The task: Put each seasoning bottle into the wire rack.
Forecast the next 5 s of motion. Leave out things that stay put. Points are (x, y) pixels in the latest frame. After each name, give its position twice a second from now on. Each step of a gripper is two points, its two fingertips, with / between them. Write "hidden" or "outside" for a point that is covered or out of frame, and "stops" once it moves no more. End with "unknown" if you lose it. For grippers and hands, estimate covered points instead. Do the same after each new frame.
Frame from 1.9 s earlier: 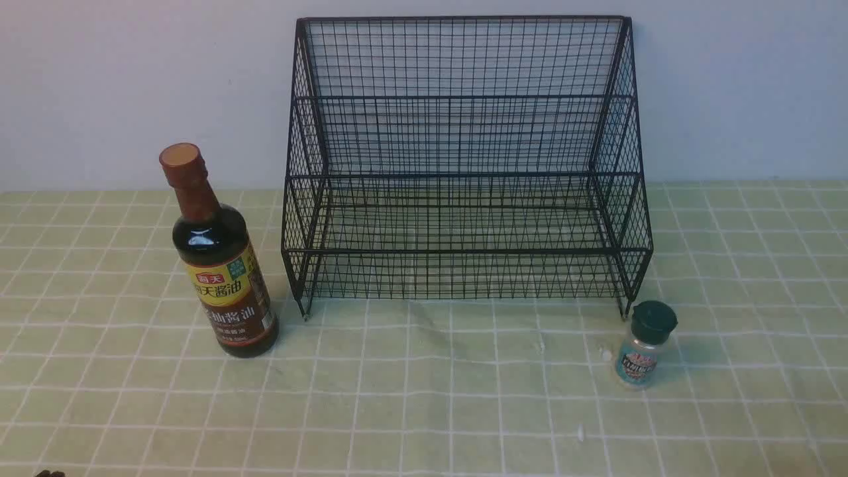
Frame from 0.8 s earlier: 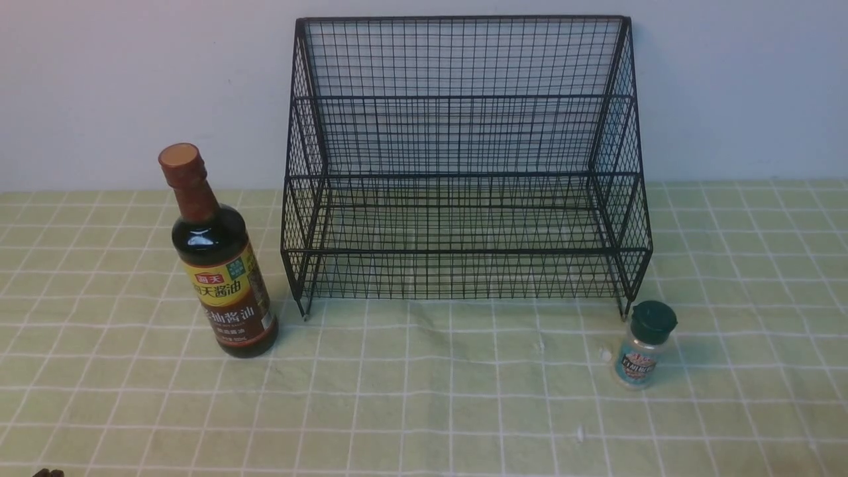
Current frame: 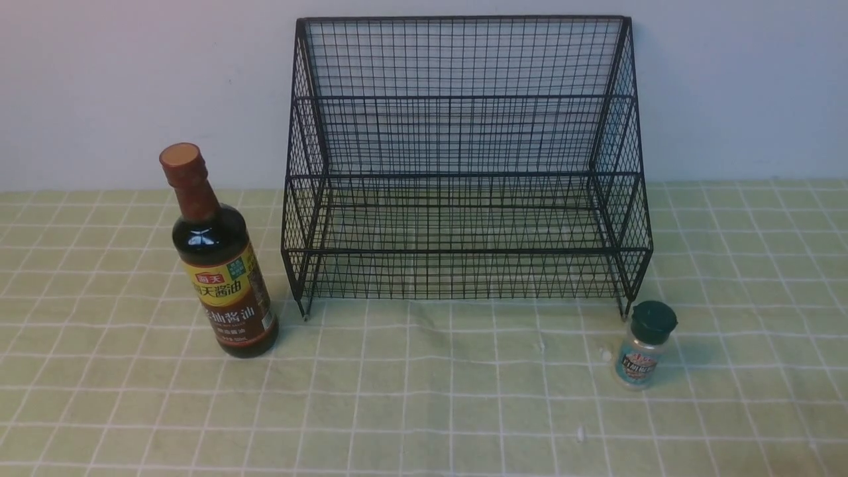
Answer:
dark soy sauce bottle: (221, 260) (221, 260) (221, 260) (221, 260) (207, 259) (197, 142) (222, 76) (260, 78) (292, 66) (321, 64) (336, 101)
robot's left gripper: outside (88, 186)/(88, 186) (134, 141)/(194, 150) (167, 179)/(229, 189) (185, 189)/(213, 193) (132, 48)/(166, 54) outside outside outside outside (331, 1)/(357, 6)

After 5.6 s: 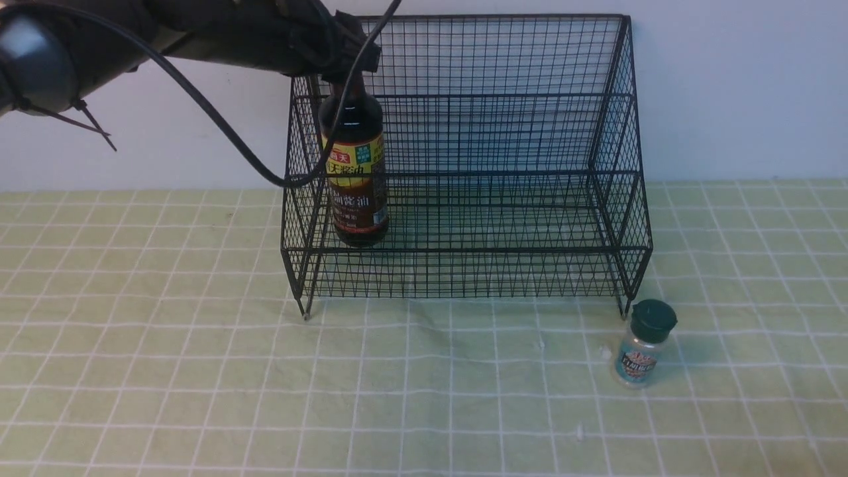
robot's left gripper: (345, 46)/(376, 54) outside outside outside outside outside outside stops

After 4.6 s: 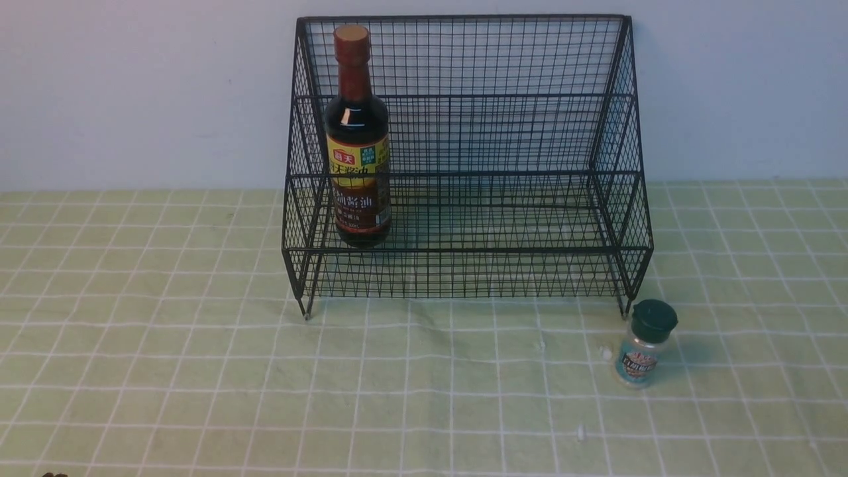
small green-capped spice jar: (644, 344) (644, 344) (644, 344) (644, 344) (646, 344) (663, 326) (685, 223) (634, 127) (581, 205) (569, 236) (567, 238)
robot's right gripper: outside outside (730, 239)/(731, 239) (666, 277)/(708, 271) (621, 321)/(687, 313) (646, 336)/(680, 332) (695, 186)/(735, 181) (626, 109)/(661, 106) (561, 199)/(592, 186) (554, 235)/(584, 221) (554, 191)/(605, 172)

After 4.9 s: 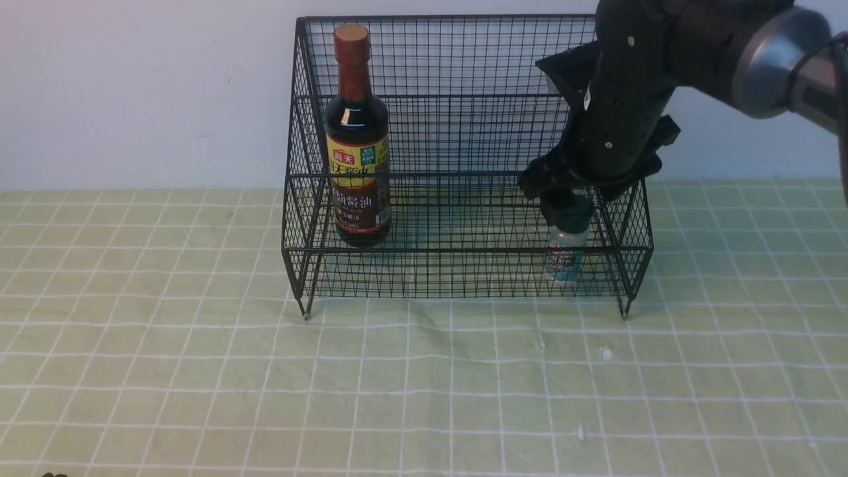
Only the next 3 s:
robot's right gripper: (550, 217)/(600, 198) (693, 33)/(728, 26) outside outside outside outside outside

